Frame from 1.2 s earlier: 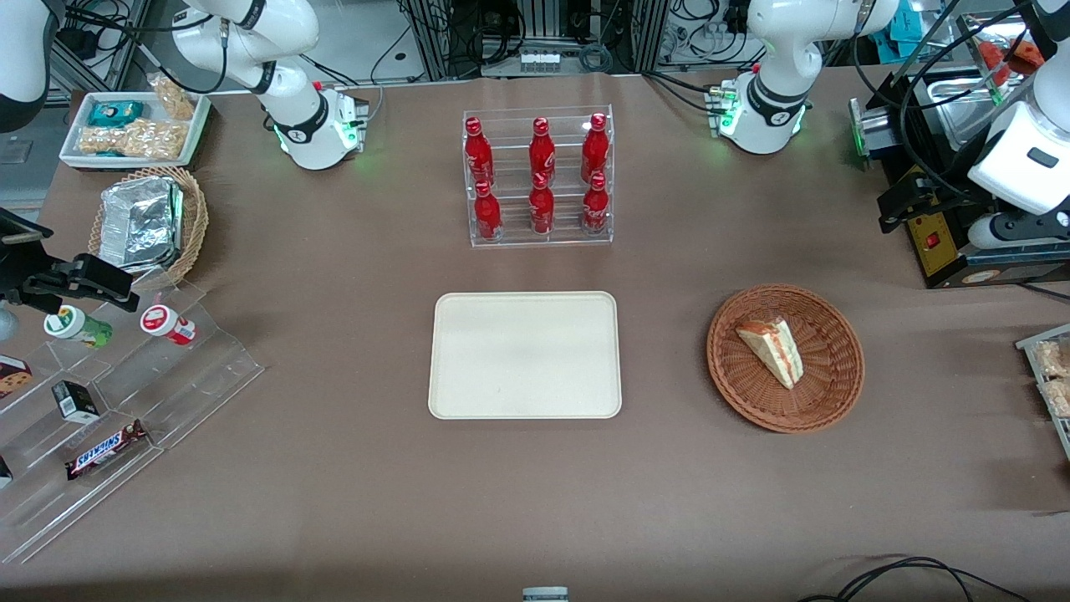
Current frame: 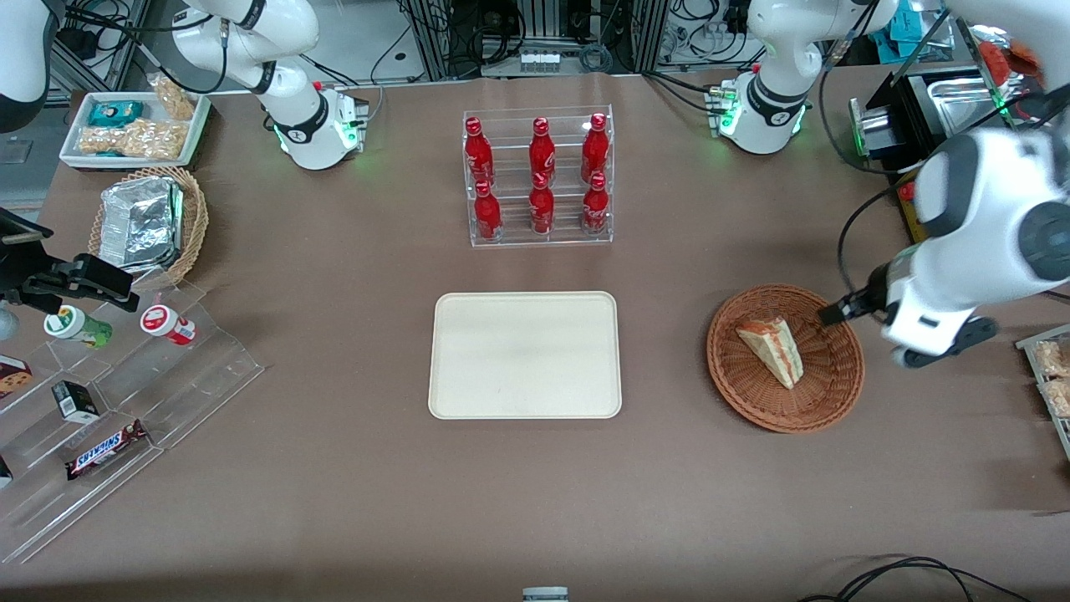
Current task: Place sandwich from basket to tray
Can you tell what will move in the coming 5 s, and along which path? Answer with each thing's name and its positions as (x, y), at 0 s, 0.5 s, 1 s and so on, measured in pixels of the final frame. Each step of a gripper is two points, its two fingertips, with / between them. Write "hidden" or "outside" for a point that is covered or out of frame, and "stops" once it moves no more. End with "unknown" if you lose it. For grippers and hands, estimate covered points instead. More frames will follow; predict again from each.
triangular sandwich: (771, 351) (771, 351) (771, 351) (770, 354) (768, 359) (744, 355) (611, 348) (545, 353) (530, 356) stops
gripper: (824, 315)/(874, 293) (788, 353)/(824, 324) (773, 361)/(807, 333) (756, 361)/(788, 334) (764, 357)/(776, 347) (751, 352)/(758, 349) (605, 323)/(613, 323) (543, 342)/(550, 342) (525, 345)/(538, 345) (520, 341)/(538, 341) (510, 344)/(547, 341)

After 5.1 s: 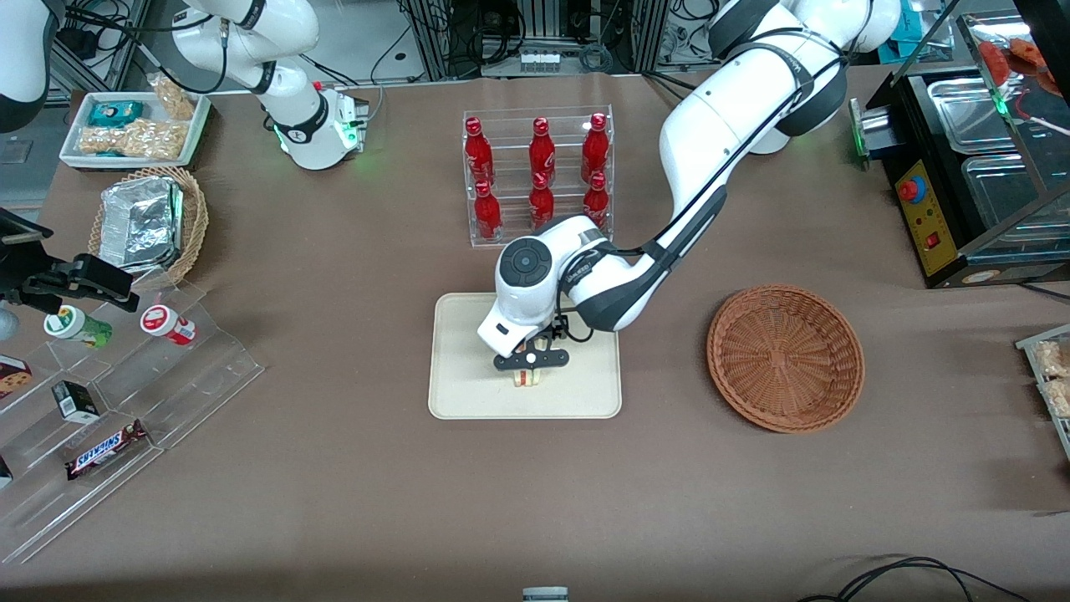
gripper: (510, 345)/(548, 341) (562, 361)/(612, 349) (656, 328)/(713, 317) (800, 282)/(864, 269) (871, 246)/(938, 223) (888, 207)/(958, 184) (886, 201)/(954, 182) (885, 207)/(953, 188) (887, 229)/(954, 211) (886, 220)/(957, 213) (882, 211)/(954, 204)

